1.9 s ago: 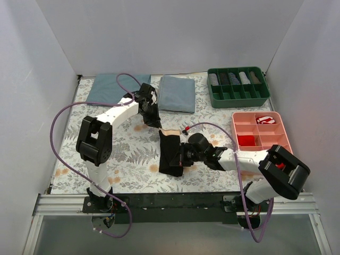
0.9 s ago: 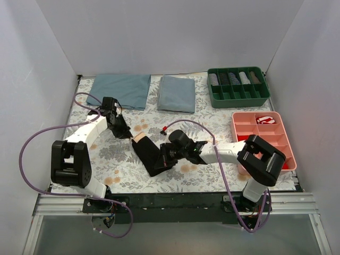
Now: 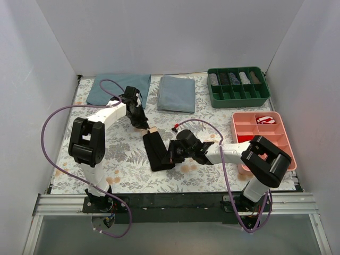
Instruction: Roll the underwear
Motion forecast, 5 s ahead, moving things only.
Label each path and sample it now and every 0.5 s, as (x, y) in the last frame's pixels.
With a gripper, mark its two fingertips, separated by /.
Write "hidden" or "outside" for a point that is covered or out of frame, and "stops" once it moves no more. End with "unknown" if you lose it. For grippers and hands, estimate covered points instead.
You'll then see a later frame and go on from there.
robot's left gripper: (148, 128)/(149, 128) (154, 129)/(156, 128) (154, 123)/(160, 121) (151, 117)/(160, 114) (150, 132)/(155, 130) (152, 137)/(157, 134) (151, 124)/(160, 120) (143, 129)/(155, 123) (140, 129)/(152, 123) (139, 131)/(151, 125) (137, 131)/(150, 124)
robot's right gripper: (162, 161)/(162, 161) (166, 160)/(166, 160) (166, 159)/(171, 160) (170, 145)/(171, 145) (166, 153)/(166, 153) (169, 155)/(169, 155) (162, 145)/(162, 145) (164, 143)/(164, 143) (160, 134)/(160, 134) (160, 129)/(160, 129) (163, 126)/(163, 126)

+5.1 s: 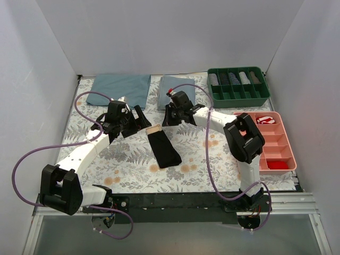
black underwear with beige waistband: (163, 148) (163, 148) (163, 148) (162, 150) (161, 154) (161, 155) (161, 155) (161, 152) (161, 148) (162, 148) (163, 150)
robot's left gripper: (137, 131)/(151, 124) (135, 139)/(151, 131) (133, 145)/(148, 136) (126, 144)/(141, 134) (122, 137)/(137, 126) (122, 129)/(136, 118) (122, 133)/(136, 123) (127, 128)/(141, 118) (146, 124)/(160, 118) (148, 139)/(162, 133) (144, 149)/(158, 142)
robot's right gripper: (163, 125)/(163, 125) (168, 129)/(179, 127) (166, 127)/(181, 124) (157, 135)/(171, 129) (159, 134)/(175, 127) (143, 176)/(155, 166) (145, 184)/(157, 176) (151, 178)/(164, 172) (161, 164)/(176, 161) (165, 158)/(179, 156) (168, 153)/(183, 153)

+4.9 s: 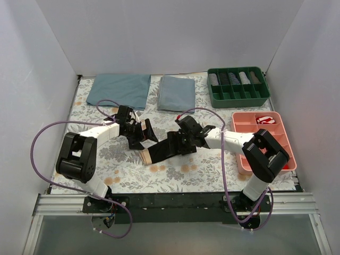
robot's left gripper: (144, 149)/(158, 141) (144, 158)/(158, 150) (146, 161)/(159, 152) (150, 162)/(163, 153) (145, 160)/(160, 152) (146, 154)/(160, 146) (144, 138)/(159, 131) (142, 153)/(156, 144) (148, 155)/(159, 146) (151, 153)/(162, 144) (146, 158)/(156, 150)
robot's right gripper: (167, 154)/(182, 153) (167, 148)/(182, 147) (161, 142)/(175, 142) (158, 138)/(172, 137) (170, 137)/(185, 136) (180, 130)/(196, 130) (189, 127)/(205, 126) (178, 139)/(192, 137) (167, 136)/(179, 135) (162, 131)/(173, 132) (174, 128)/(188, 127)

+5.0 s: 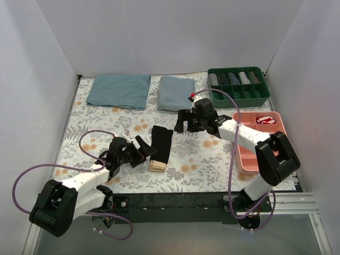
robot's left gripper: (146, 159)/(156, 150) (149, 159)/(154, 155) (152, 158)/(153, 158) (150, 156)/(156, 152) (147, 157)/(157, 152) (148, 158)/(158, 153) (152, 158)/(155, 156) stops
robot's right gripper: (174, 129)/(189, 128) (178, 139)/(191, 137) (181, 147)/(194, 143) (178, 150)/(192, 141) (187, 143)/(203, 134) (186, 147)/(201, 139) (183, 151)/(197, 141) (180, 158)/(192, 145) (178, 163)/(186, 148) (174, 165)/(182, 149) (170, 171)/(175, 153)

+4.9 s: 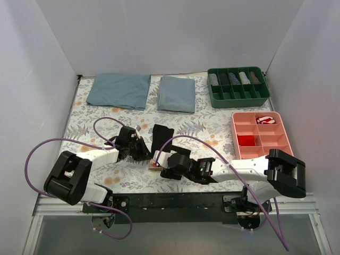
robot's left gripper: (152, 157)/(153, 157) (152, 157)/(153, 157) (153, 157)/(153, 157) (153, 157)/(154, 157) (151, 156)/(154, 155) (139, 156)/(149, 150) (137, 157)/(146, 151) (138, 158)/(149, 151) (141, 159)/(150, 150) (145, 162)/(151, 152) (147, 161)/(150, 157)
robot's right gripper: (171, 168)/(177, 151) (165, 173)/(168, 156) (160, 169)/(162, 155) (160, 166)/(161, 158) (160, 166)/(160, 161) (158, 165)/(158, 162) (158, 161)/(159, 158) (155, 162)/(156, 160) (155, 163)/(156, 161) (154, 165)/(155, 163) (154, 166)/(155, 163)

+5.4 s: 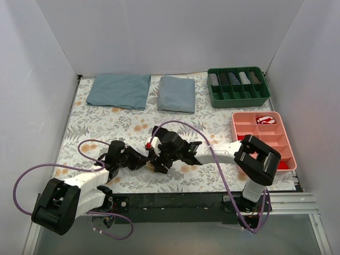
robot's left gripper: (149, 160)/(150, 159) (148, 160)/(150, 159) (148, 161)/(150, 159) (148, 161)/(150, 159) (146, 160)/(149, 157) (141, 158)/(146, 153) (141, 156)/(145, 151) (144, 155)/(149, 152) (144, 158)/(150, 155) (145, 157)/(151, 154) (147, 154)/(150, 152)
robot's right gripper: (154, 171)/(157, 159) (158, 172)/(161, 158) (157, 168)/(159, 157) (156, 164)/(157, 162) (156, 165)/(156, 165) (157, 162)/(157, 162) (157, 159)/(157, 159) stops

